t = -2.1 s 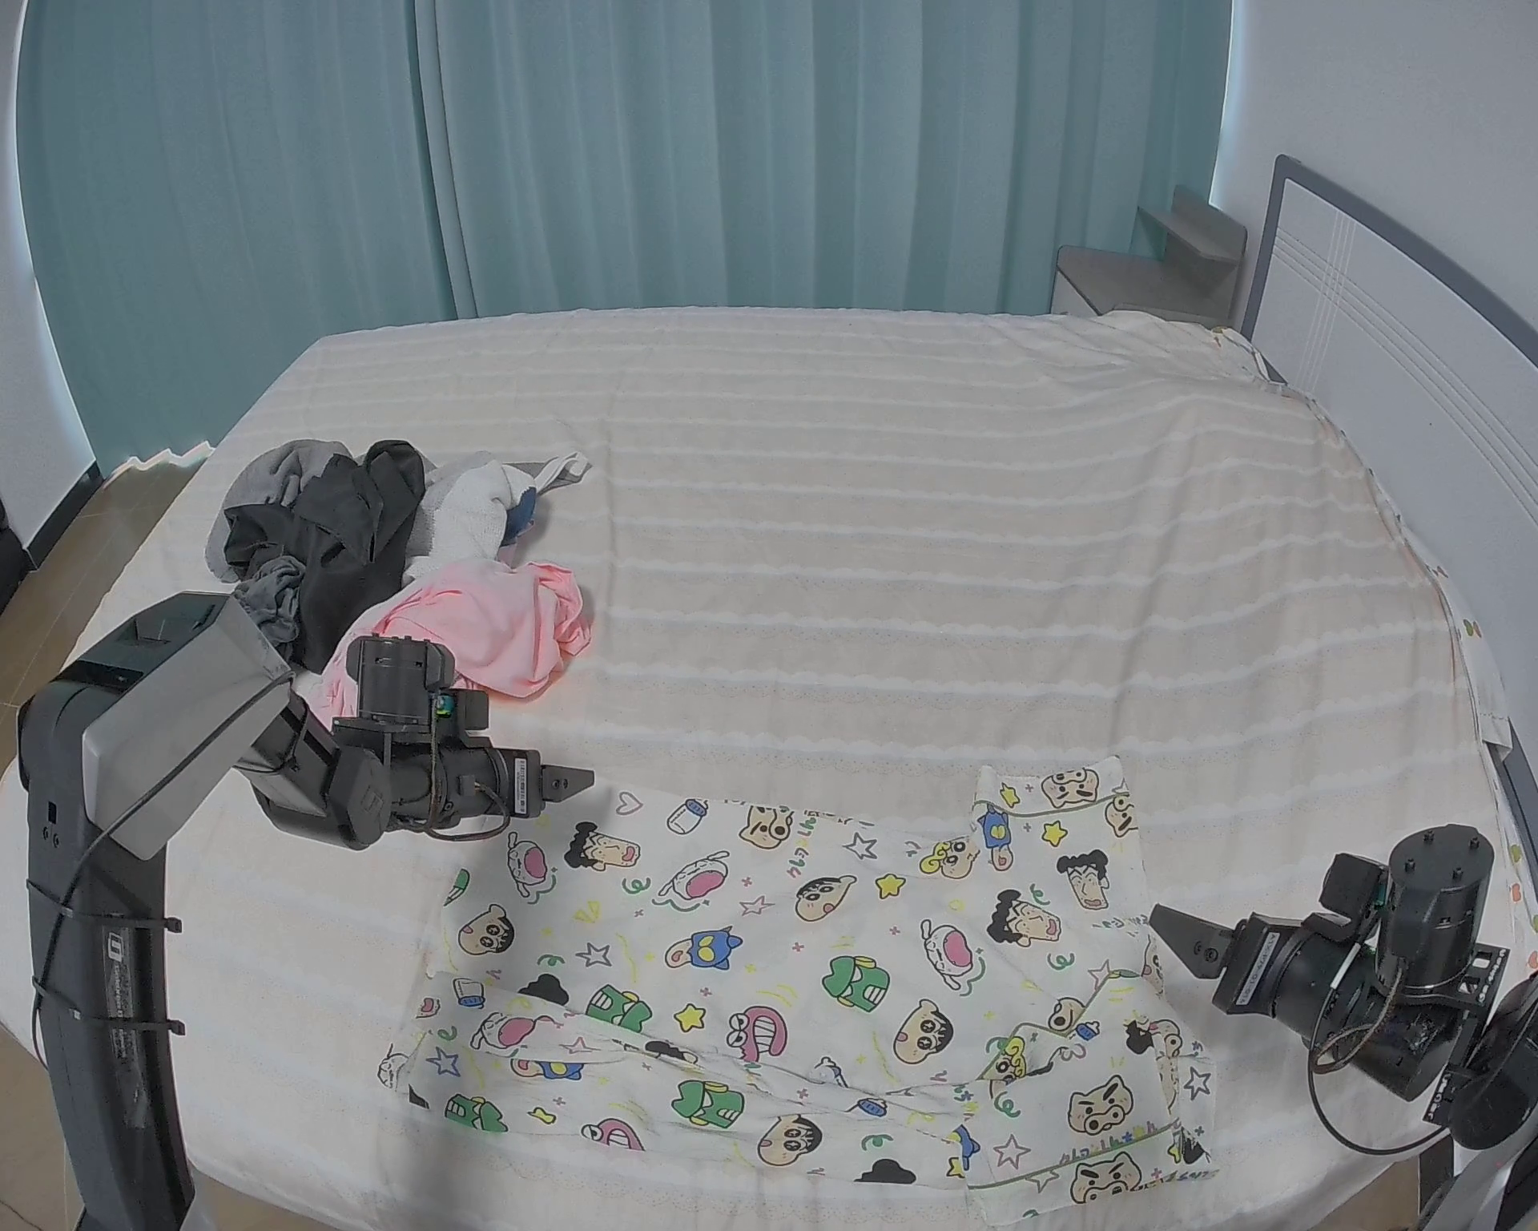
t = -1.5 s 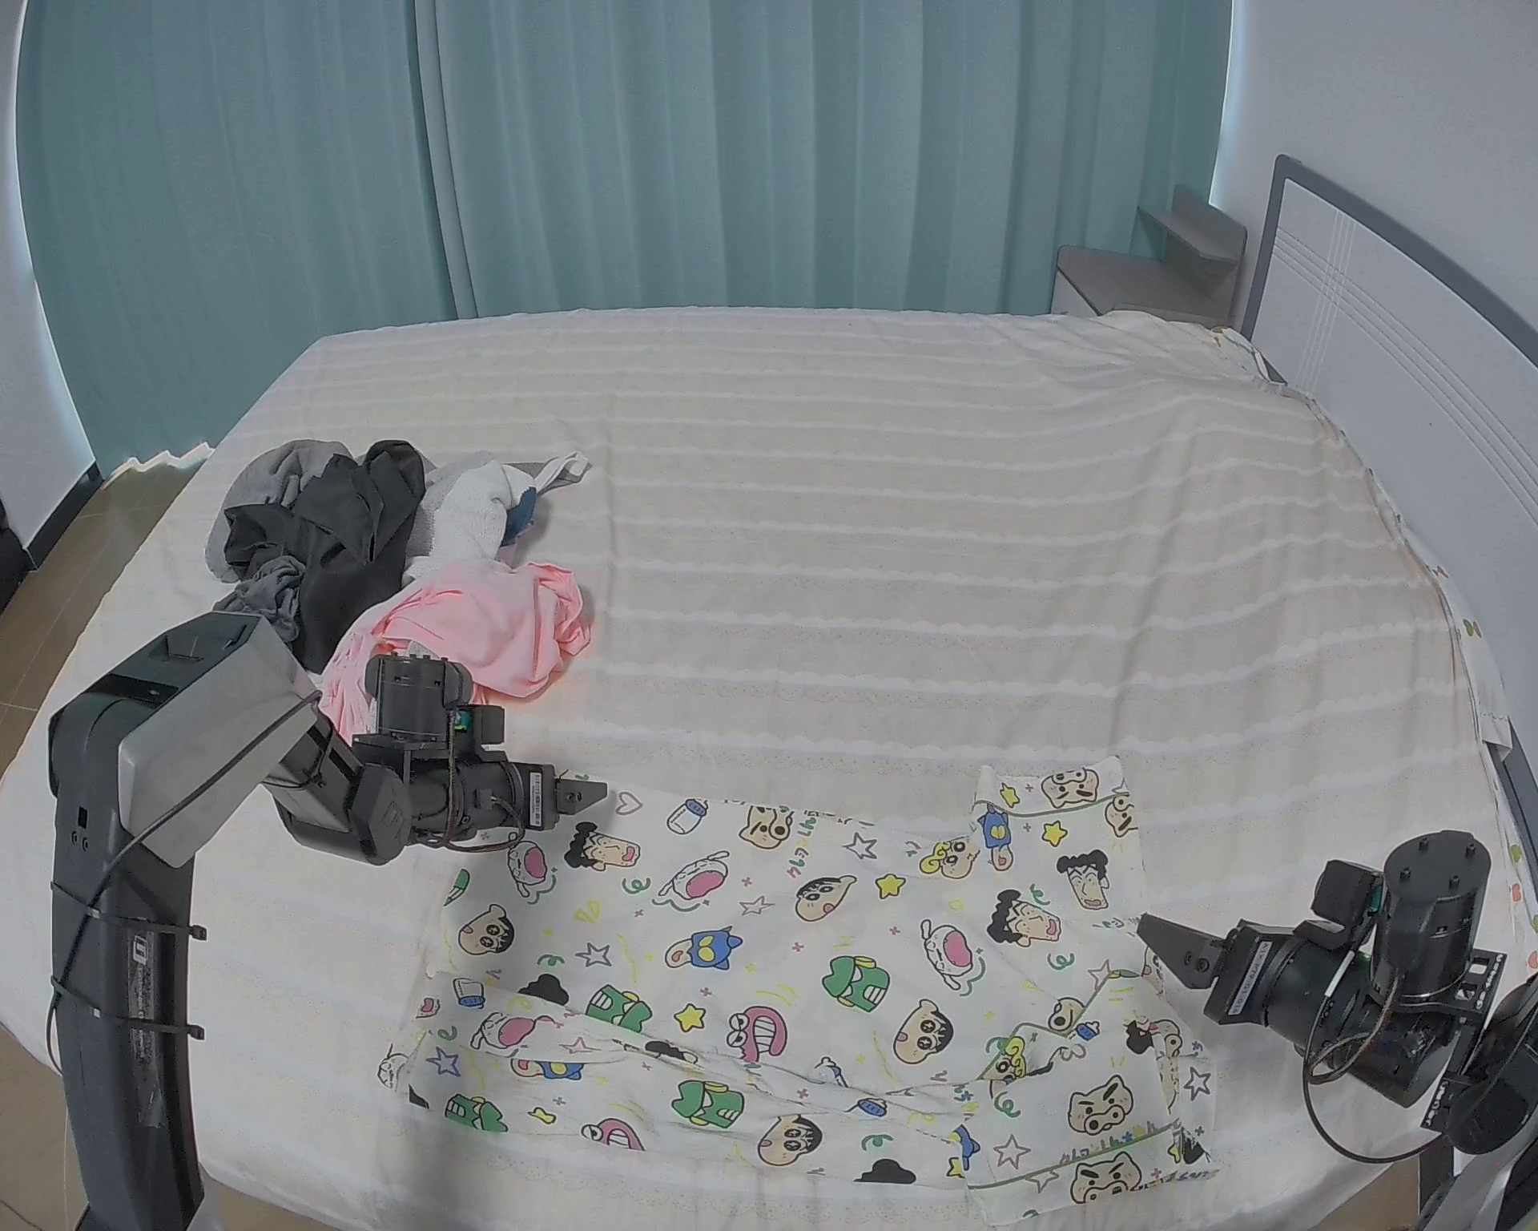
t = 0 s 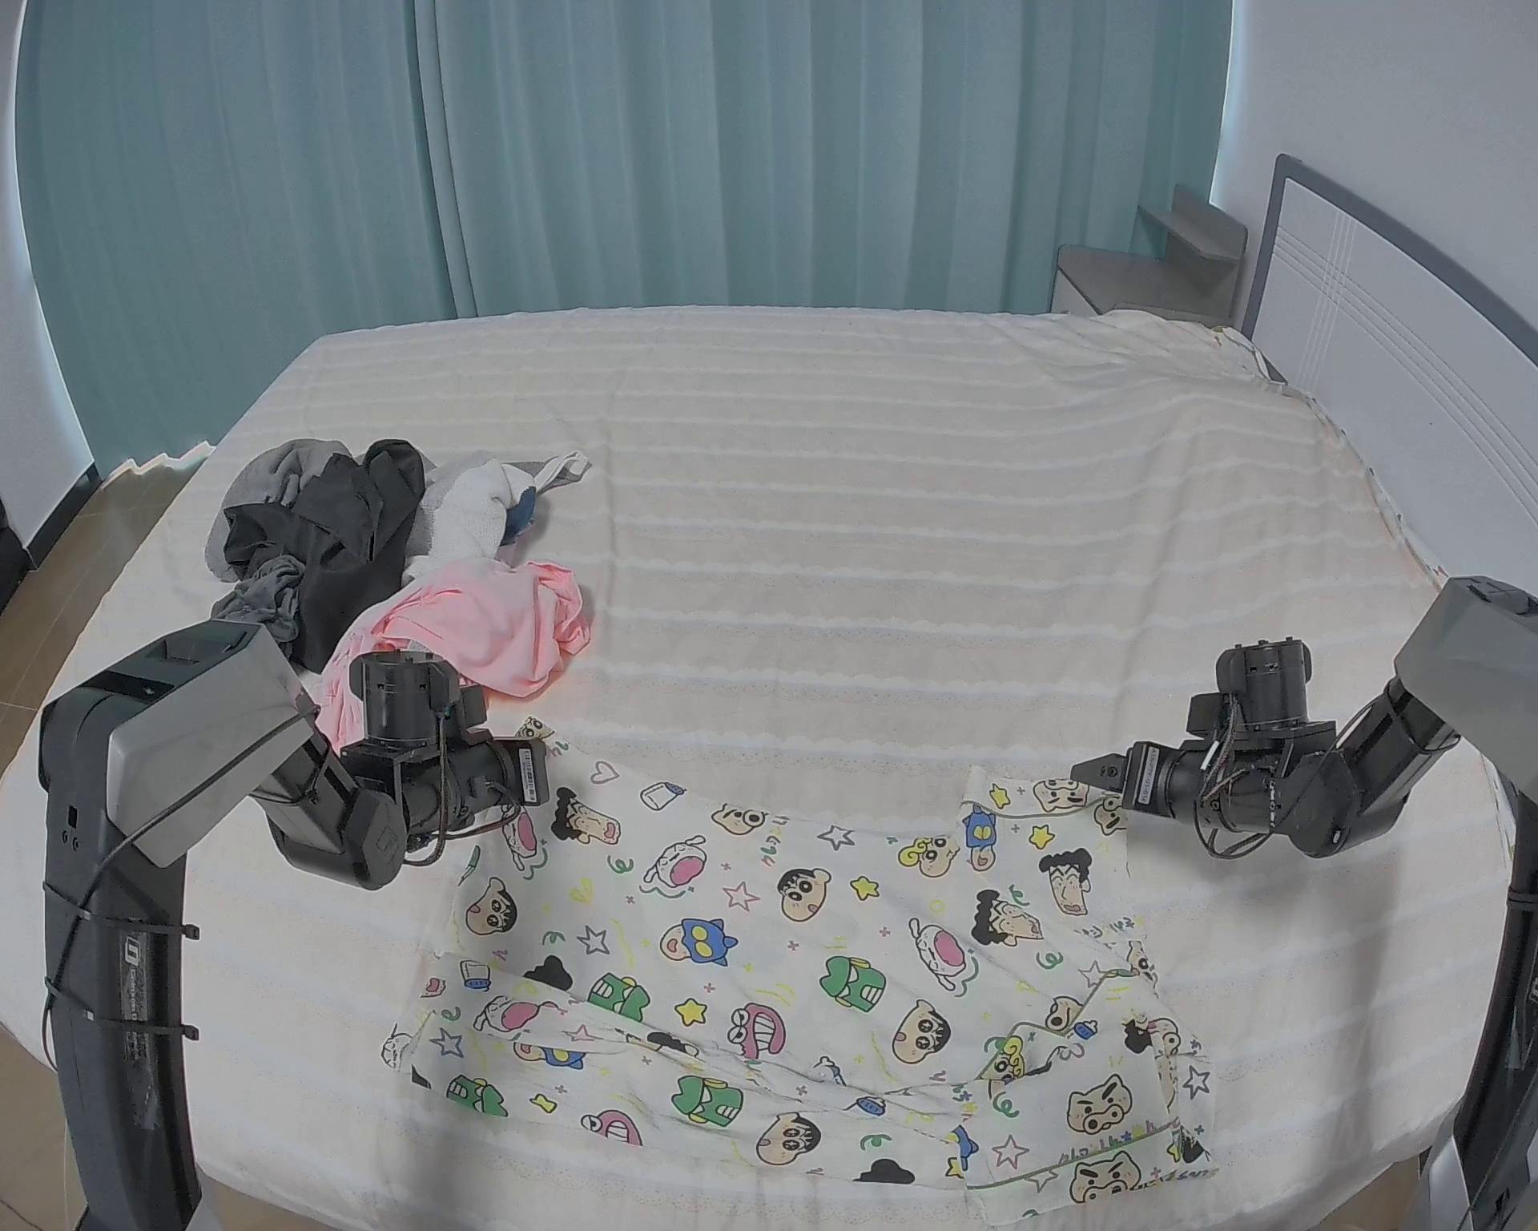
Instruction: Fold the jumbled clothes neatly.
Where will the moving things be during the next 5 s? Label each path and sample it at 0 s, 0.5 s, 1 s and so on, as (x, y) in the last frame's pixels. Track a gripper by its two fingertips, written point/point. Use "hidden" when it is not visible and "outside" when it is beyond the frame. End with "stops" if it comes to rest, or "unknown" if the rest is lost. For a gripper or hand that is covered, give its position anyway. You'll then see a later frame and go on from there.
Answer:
white cartoon-print shirt: (810, 974) (810, 971) (810, 967) (810, 964) (811, 957) (812, 962) (812, 988) (812, 1017) (810, 1034) stops
robot's left gripper: (532, 742)/(535, 742) (536, 743)/(540, 743) (534, 743)/(537, 743) (524, 732)/(528, 733) (517, 713)/(521, 713) (508, 735)/(512, 735) (498, 769)/(502, 769) (486, 850)/(490, 851) (488, 910)/(492, 912) (478, 947)/(507, 958) (431, 956)/(525, 991)
robot's right gripper: (1074, 760)/(1153, 779) (1047, 768)/(1124, 786) (1074, 783)/(1079, 784) (1097, 718)/(1101, 719) (1104, 698)/(1108, 700) (1108, 720)/(1112, 721) (1131, 773)/(1134, 774) (1148, 914)/(1152, 913) (1141, 999)/(1144, 997) (1136, 1017)/(1140, 1015) (1113, 1039)/(1178, 999)

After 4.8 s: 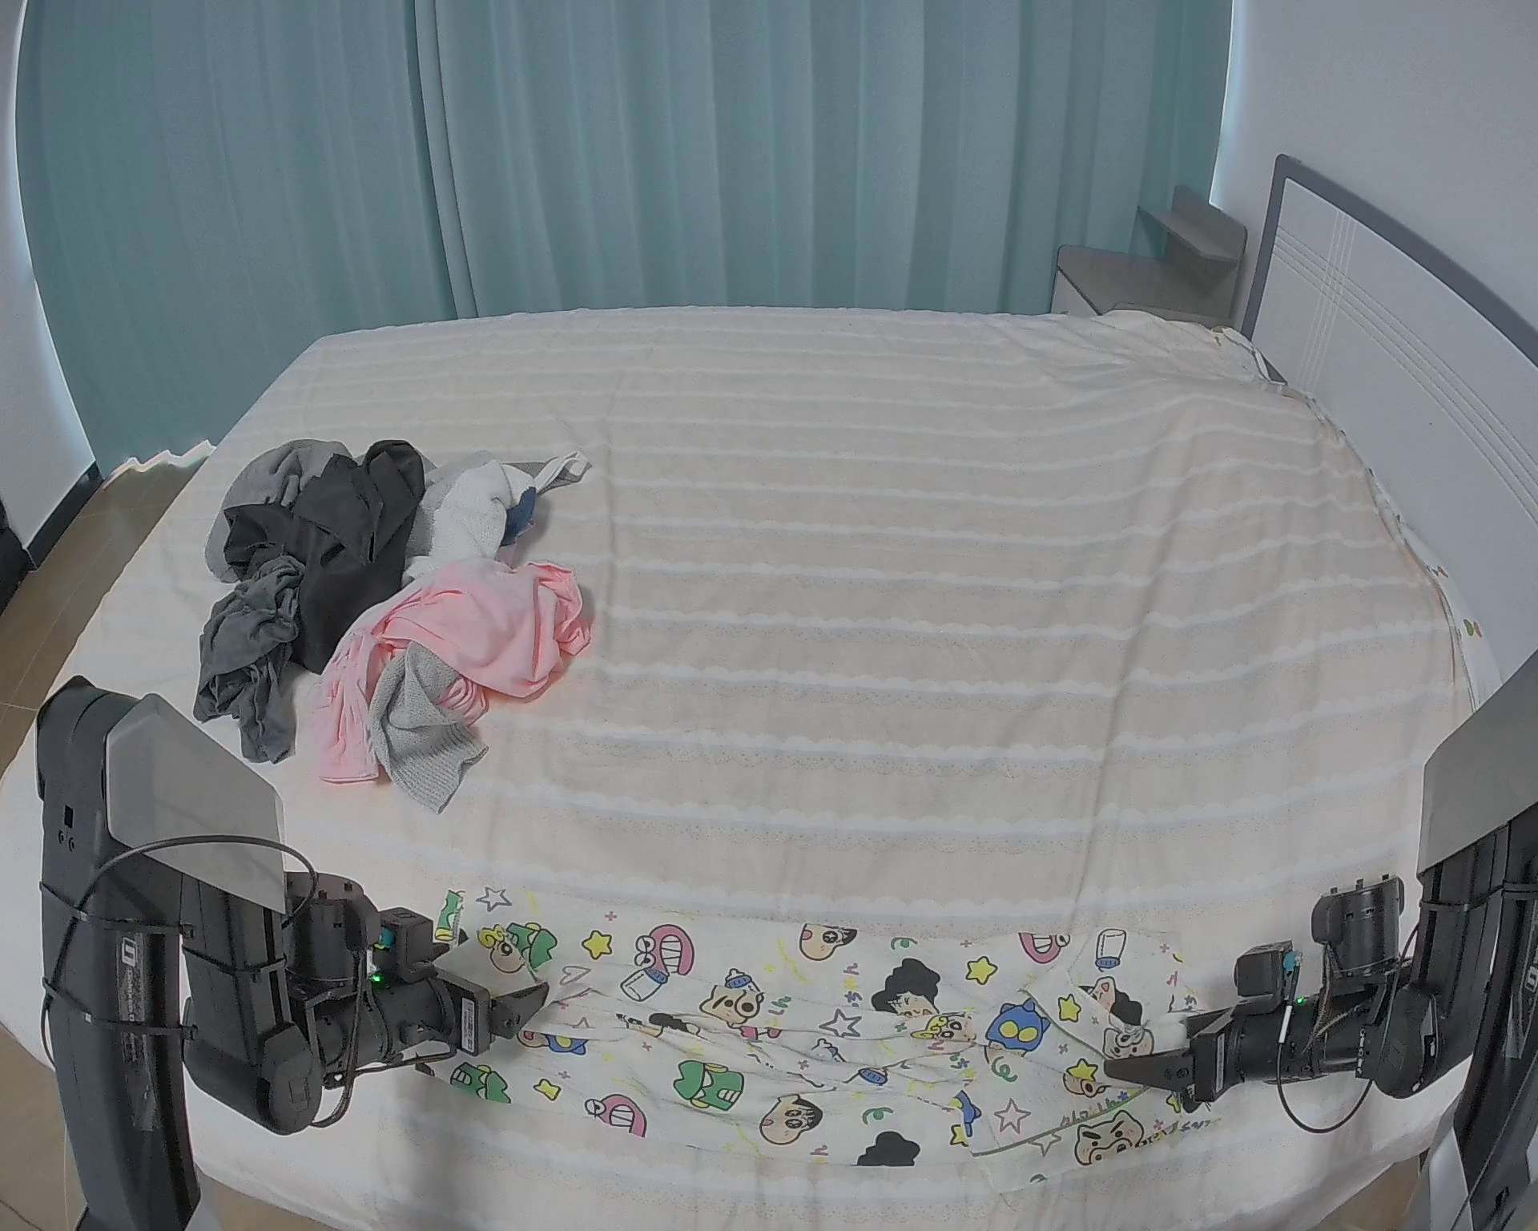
robot's left gripper: (445, 950)/(539, 986) (415, 950)/(506, 982) (341, 921)/(425, 937) (346, 913)/(402, 875) (393, 957)/(425, 901) (398, 968)/(431, 912) stops
robot's right gripper: (1109, 1053)/(1163, 1020) (1135, 1012)/(1202, 976) (1190, 943)/(1257, 917) (1133, 921)/(1202, 893) (1019, 921)/(1092, 874) (1005, 965)/(1076, 913) (999, 993)/(1068, 942) (1030, 968)/(1032, 966) (983, 949)/(986, 946) (942, 955)/(945, 953) (907, 965)/(978, 910)

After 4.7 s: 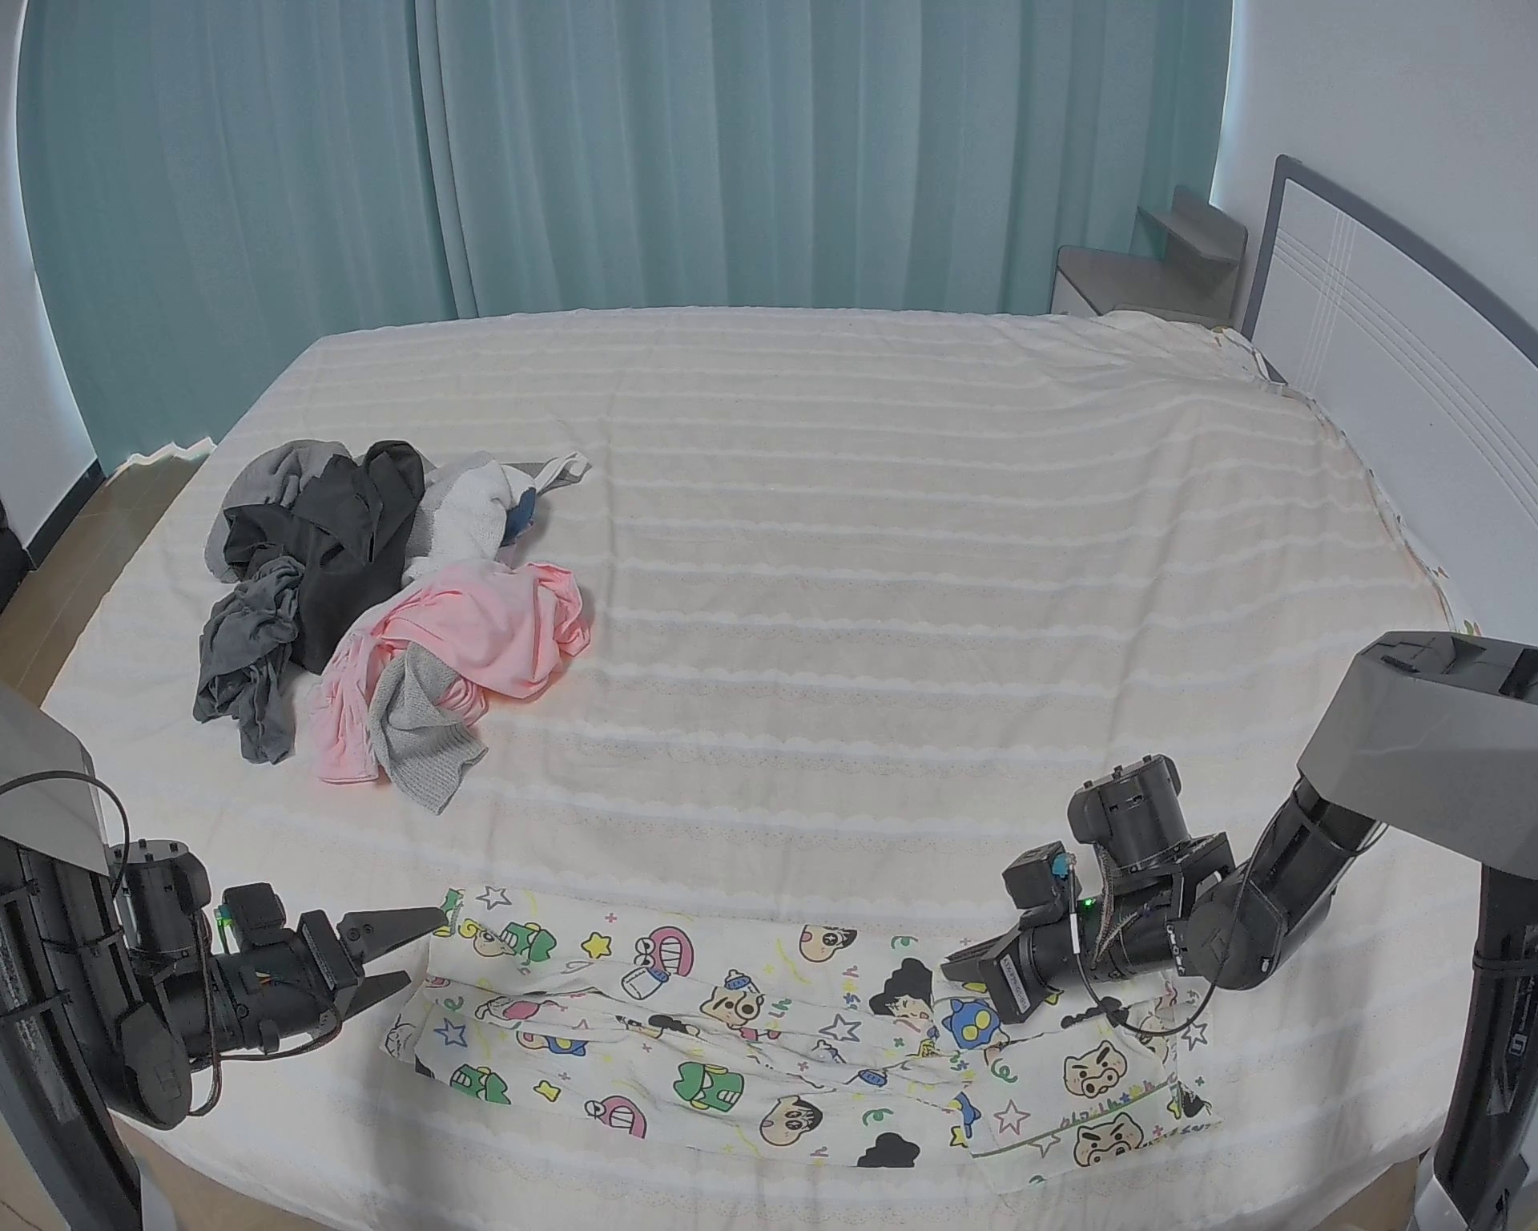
robot's left gripper: (401, 973)/(433, 916) (401, 973)/(433, 916) (401, 973)/(433, 917) (401, 973)/(433, 917) (391, 962)/(429, 912) (332, 895)/(413, 887) (380, 909)/(465, 916) (404, 915)/(489, 942) (426, 936)/(511, 966) (423, 935)/(510, 973) (428, 945)/(515, 982)
robot's right gripper: (941, 954)/(946, 950) (906, 937)/(988, 886) (986, 987)/(1071, 952) (1015, 996)/(1098, 970) (1057, 945)/(1141, 923) (1233, 877)/(1311, 855) (1316, 972)/(1379, 934) (1345, 969)/(1400, 923) (1342, 975)/(1396, 927) (1328, 984)/(1383, 936) (1309, 1013)/(1370, 966)

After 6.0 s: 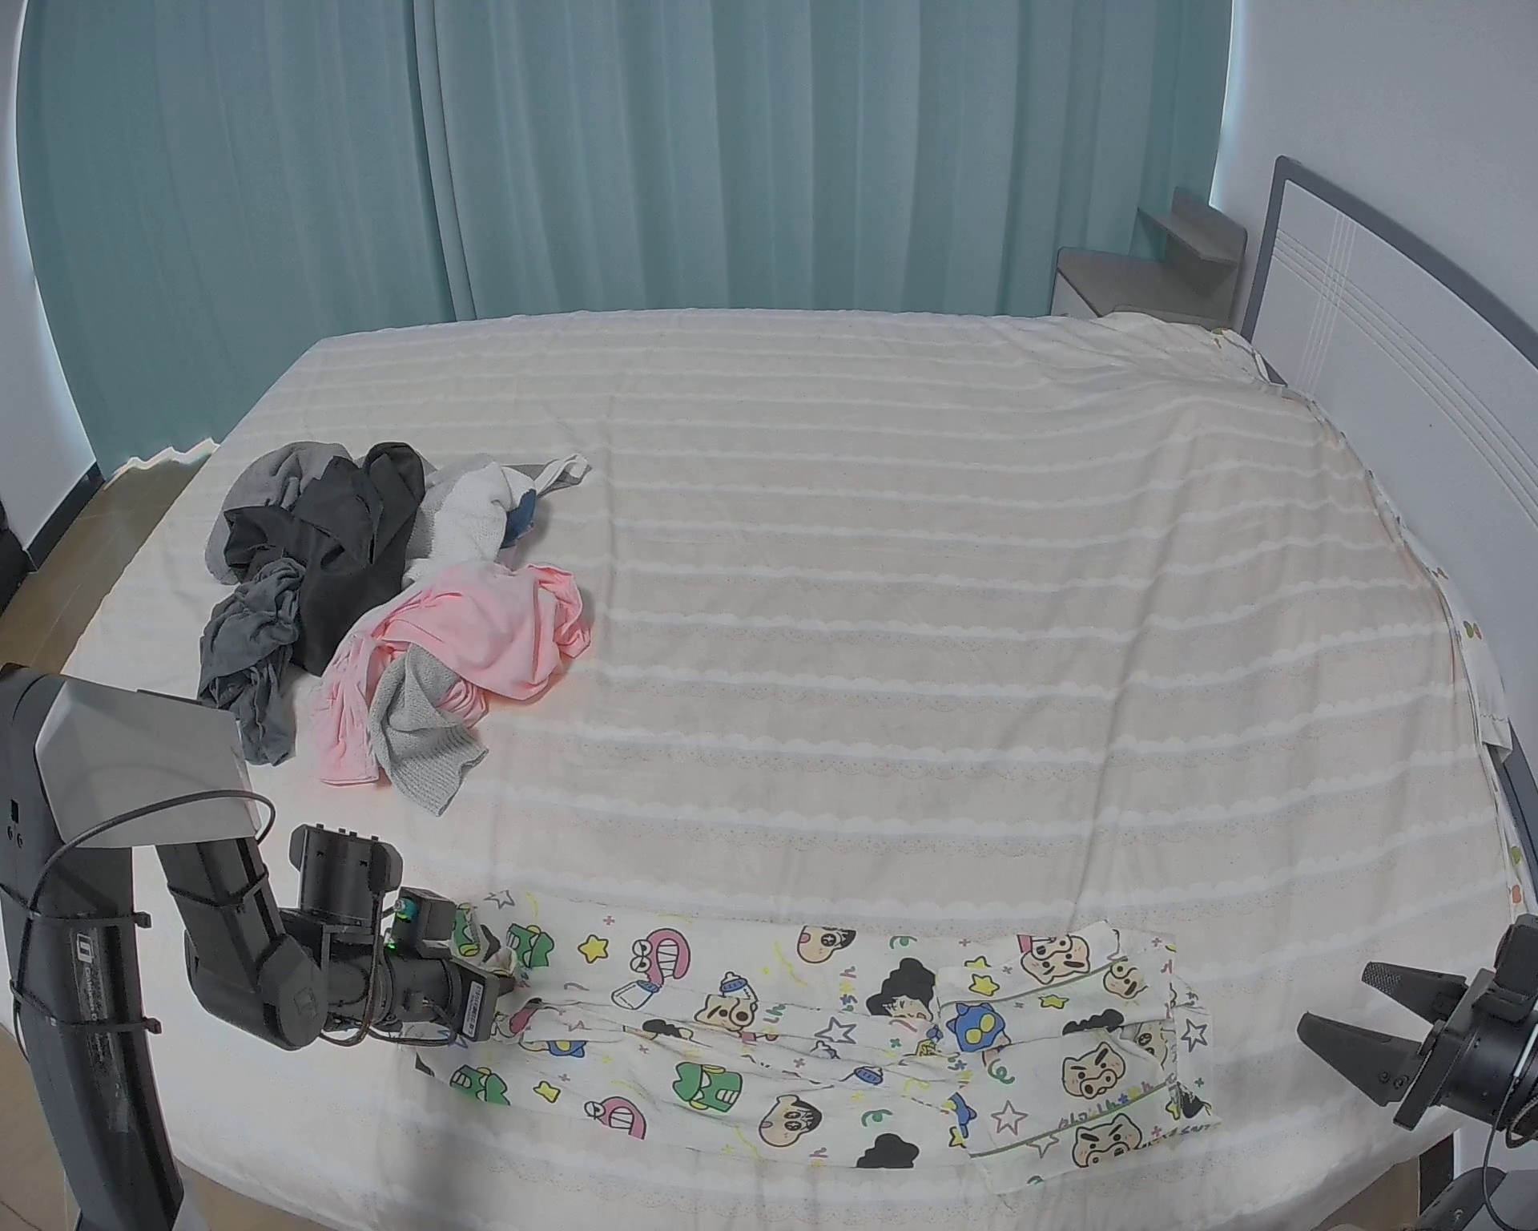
white cartoon-print shirt: (810, 1036) (771, 1026) (732, 1016) (643, 998) (569, 980) (573, 975) (652, 984) (705, 990) (730, 997) (747, 1003) (747, 1003)
robot's left gripper: (497, 973)/(507, 978) (466, 953)/(471, 955) (408, 925)/(413, 926) (300, 895)/(304, 895) (211, 874)/(214, 873) (282, 821)/(286, 820) (534, 815)/(541, 815) (783, 838)/(792, 839) (855, 865)/(870, 867) (835, 829)/(967, 837) (711, 801)/(833, 773)
robot's right gripper: (1312, 1005)/(1372, 958) (1312, 1010)/(1372, 963) (1311, 1012)/(1371, 965) (1311, 1013)/(1370, 966) (1313, 1009)/(1370, 966) (1315, 1006)/(1368, 968) (1314, 1005)/(1365, 967) (1311, 1004)/(1361, 965) (1310, 1010)/(1359, 968) (1308, 1014)/(1358, 972) (1270, 988)/(1322, 949)

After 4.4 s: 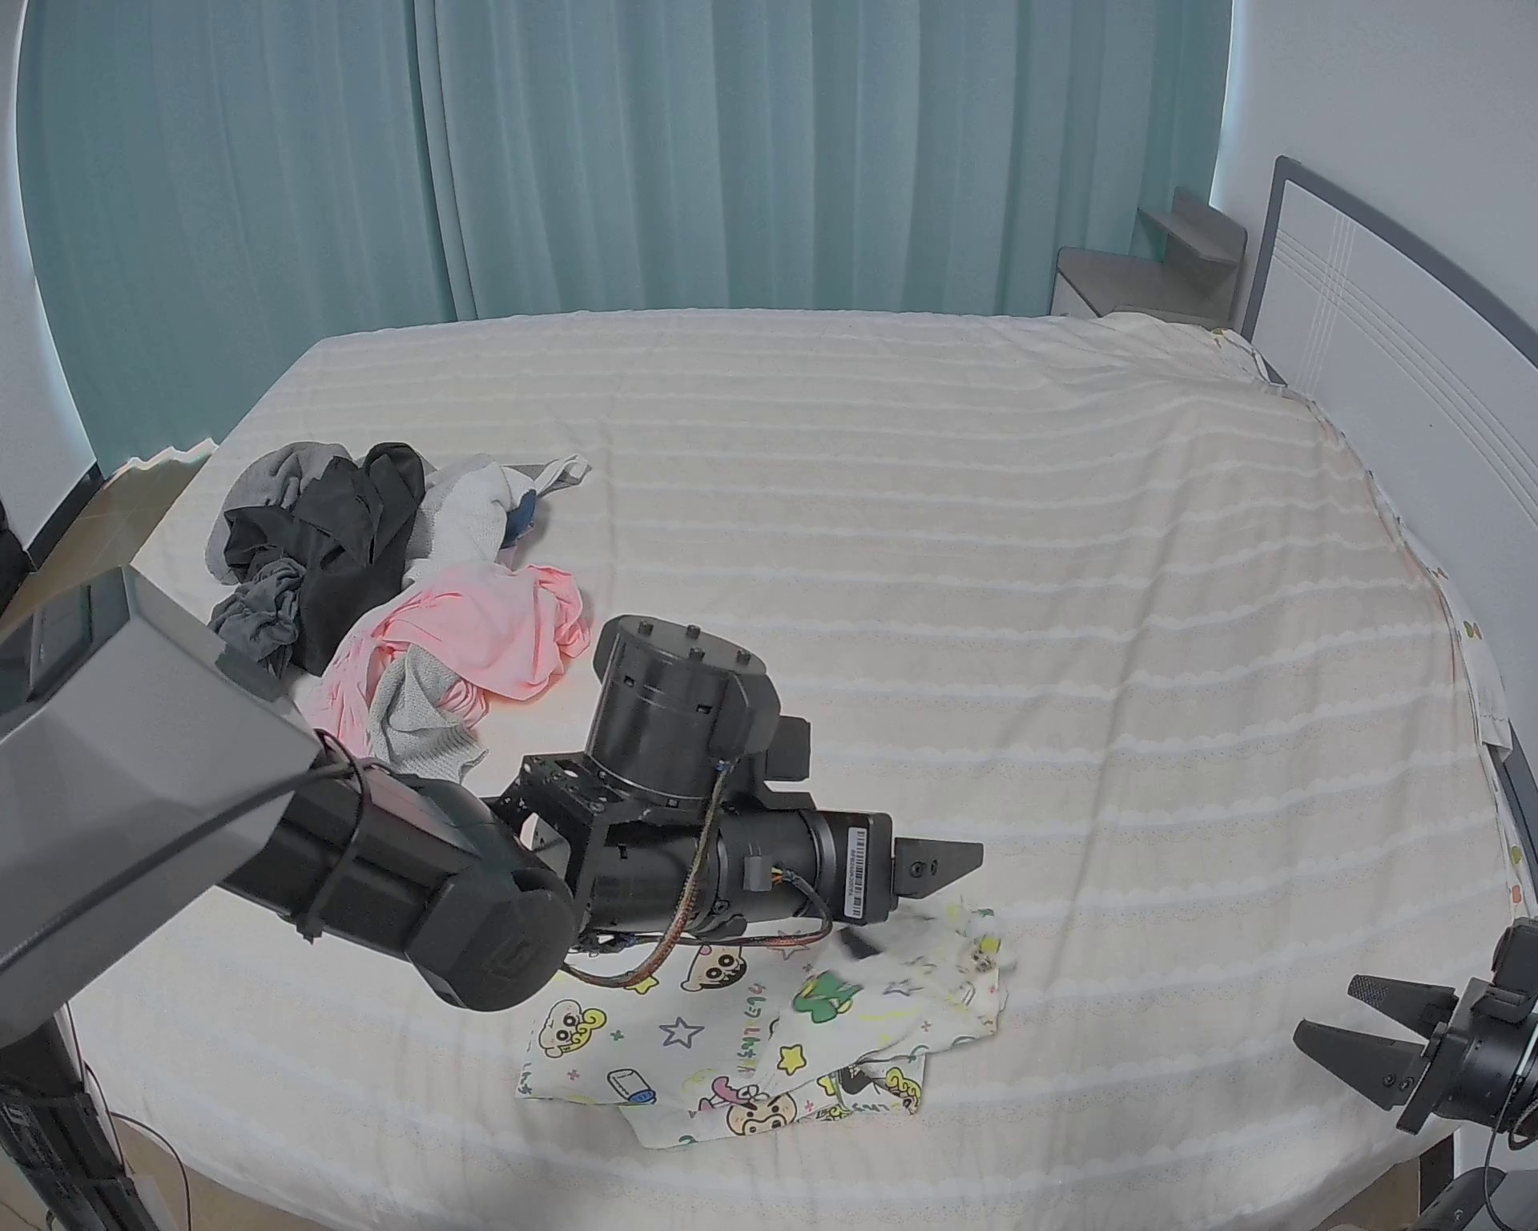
robot's left gripper: (838, 833)/(969, 843) (758, 794)/(885, 773) (511, 877)/(588, 819) (437, 955)/(476, 897) (443, 1000)/(482, 942) stops
robot's right gripper: (1308, 1013)/(1358, 972) (1290, 1005)/(1339, 961) (1092, 908)/(1183, 890) (905, 902)/(1022, 878) (847, 894)/(965, 864) (855, 905)/(943, 881) (902, 906)/(907, 904) (951, 964)/(956, 962) (986, 1035)/(991, 1033) (981, 1102)/(986, 1100) (985, 1117)/(994, 1112)

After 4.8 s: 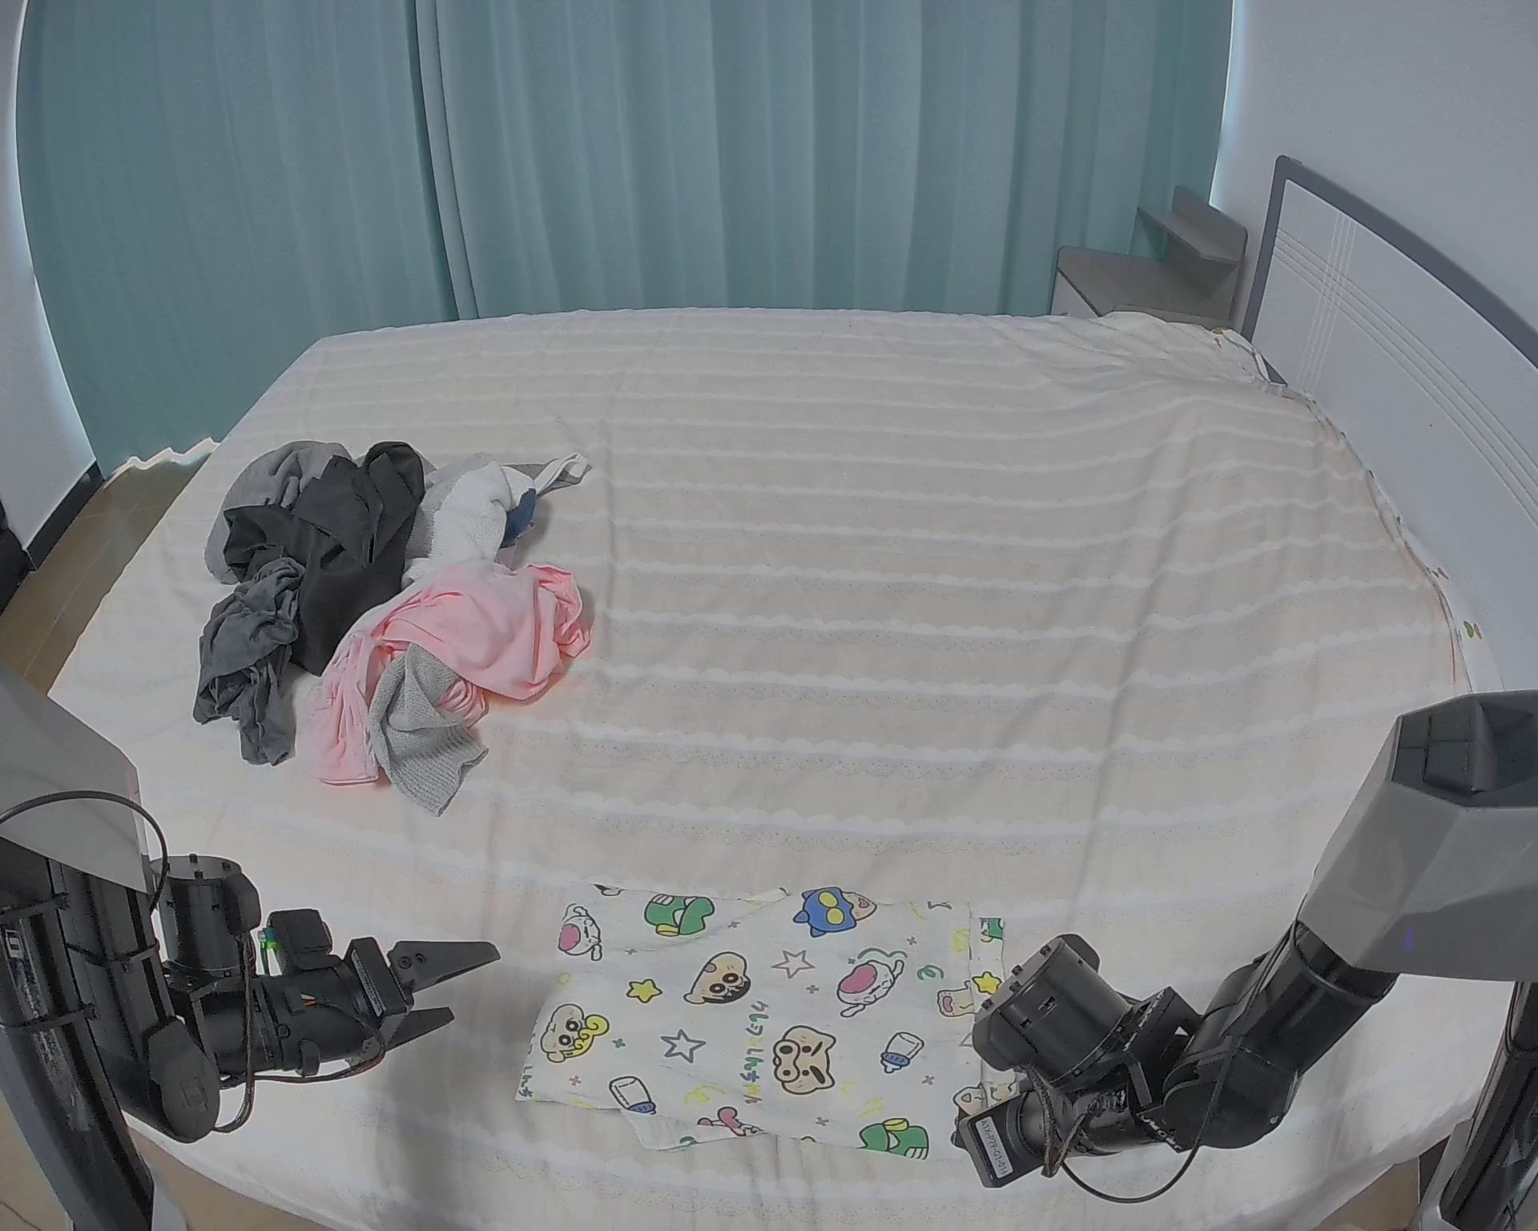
robot's right gripper: (985, 1116)/(990, 1113) (945, 1140)/(1052, 1090) (902, 943)/(1019, 928) (860, 868)/(968, 876) (845, 897)/(927, 900) (885, 901)/(890, 902) (877, 889)/(973, 897) (861, 896)/(965, 904) (911, 906)/(916, 906) (936, 874)/(941, 875) (971, 858)/(976, 858)

